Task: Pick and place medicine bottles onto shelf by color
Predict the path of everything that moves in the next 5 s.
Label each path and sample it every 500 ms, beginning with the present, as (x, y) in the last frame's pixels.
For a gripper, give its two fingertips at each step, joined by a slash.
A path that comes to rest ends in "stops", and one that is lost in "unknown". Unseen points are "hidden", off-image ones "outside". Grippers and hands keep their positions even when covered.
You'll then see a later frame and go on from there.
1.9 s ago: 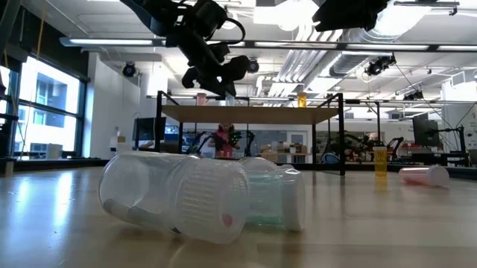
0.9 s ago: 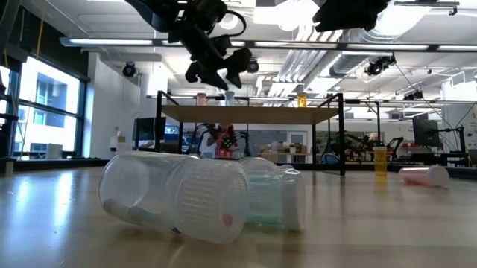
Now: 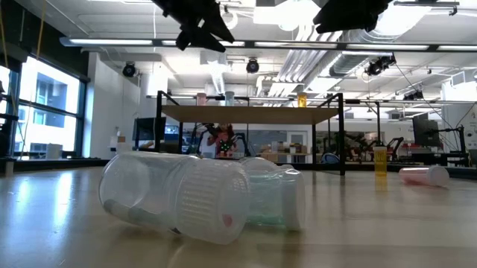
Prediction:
robot's left gripper: (222, 50)/(230, 42) (229, 59)/(234, 50) (213, 59)/(211, 45) (193, 56)/(187, 42) (182, 95)/(178, 86) (189, 99)/(188, 91) (192, 104)/(192, 96) stops
robot's right gripper: (313, 23)/(316, 31) (313, 22)/(316, 32) (315, 26)/(318, 35) (303, 16)/(303, 30) outside/(294, 16) outside outside (283, 69)/(259, 71) (299, 131)/(253, 112) (286, 166)/(237, 138) (283, 203)/(235, 176)

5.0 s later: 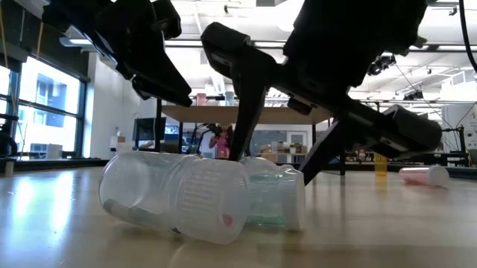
clear bottle with white cap: (253, 177) (245, 159) (237, 140) (233, 46) hidden hidden hidden hidden hidden (227, 2) (219, 33)
robot's left gripper: (193, 104)/(193, 95) (192, 105)/(192, 96) (192, 105)/(192, 96) (194, 103)/(192, 96) (216, 72)/(216, 62) (233, 14)/outside outside outside outside (235, 1)/outside (224, 57)/(226, 50)
robot's right gripper: (283, 203)/(235, 176) (269, 200)/(240, 183) (248, 160)/(227, 142) (229, 47)/(221, 39) outside outside outside outside outside outside outside

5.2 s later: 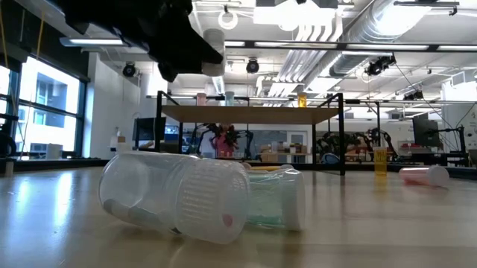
clear bottle with white cap: (214, 53) (212, 56) (212, 58) (212, 59) (214, 56) (217, 51) (219, 46) hidden hidden (265, 51) (266, 70)
robot's right gripper: outside outside/(241, 16) (214, 18)/(212, 32) (209, 35)/(209, 47) (210, 40)/(210, 51) (211, 43)/(211, 50) (217, 30)/(218, 37) outside outside (263, 21)/(269, 25) (258, 68)/(264, 71)

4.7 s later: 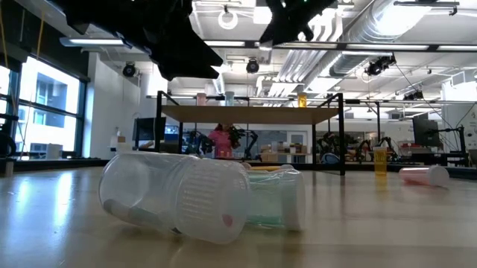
clear bottle with white cap: (265, 51) (266, 83) (266, 97) stops
robot's right gripper: (260, 45)/(266, 47) (259, 81)/(265, 83) (260, 91)/(266, 93) (261, 95)/(267, 97) (261, 96)/(267, 98) (261, 96)/(270, 98) (263, 81)/(272, 85) (284, 58)/(289, 65) (320, 60)/(322, 67) (344, 64)/(347, 65) (361, 73)/(364, 73)

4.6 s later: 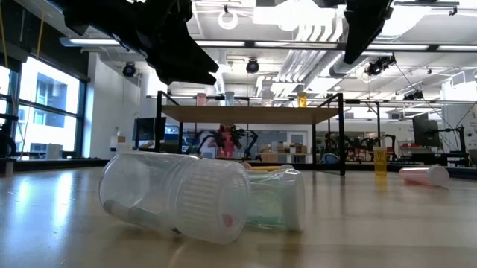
pink medicine bottle: (424, 176) (424, 176) (424, 176) (425, 176) (426, 176) (410, 167) (350, 122) (307, 76) (280, 61) (257, 66) (243, 65)
robot's left gripper: (216, 82)/(219, 72) (216, 82)/(219, 73) (216, 82)/(219, 72) (216, 82)/(219, 72) (216, 82)/(219, 72) (215, 83)/(219, 72) (216, 82)/(220, 68) (216, 82)/(220, 67) (217, 81)/(224, 61) (218, 78)/(224, 55) (228, 77)/(233, 51)
robot's right gripper: (347, 64)/(349, 65) (371, 87)/(373, 86) (403, 130)/(409, 128) (415, 162)/(426, 161) (420, 183)/(432, 182) (412, 182)/(416, 182) (342, 131)/(342, 137) (293, 67)/(291, 70) (279, 65)/(275, 61) (255, 81)/(249, 73) (243, 71)/(237, 62)

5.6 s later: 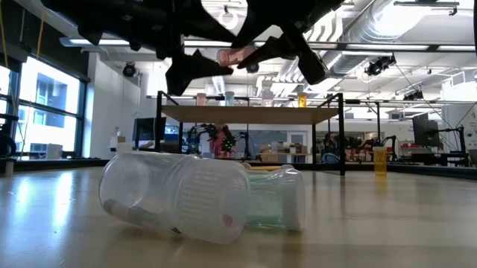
pink medicine bottle: (237, 56) (237, 56) (237, 57) (238, 62) (238, 70) (215, 59) (195, 40) (194, 38) (194, 36) stops
robot's left gripper: (234, 71)/(239, 45) (235, 66)/(238, 50) (235, 65)/(237, 55) (236, 74)/(238, 66) (234, 81)/(237, 76) (207, 68)/(208, 62) (193, 49)/(193, 43) (193, 48)/(193, 43) (193, 46)/(192, 40) stops
robot's right gripper: (238, 66)/(232, 56) (236, 64)/(231, 54) (238, 66)/(231, 54) (239, 67)/(230, 48) (232, 40)/(230, 23) (232, 2)/outside outside outside/(206, 10) (202, 4)/(204, 18) (200, 22)/(202, 34) (197, 20)/(198, 33)

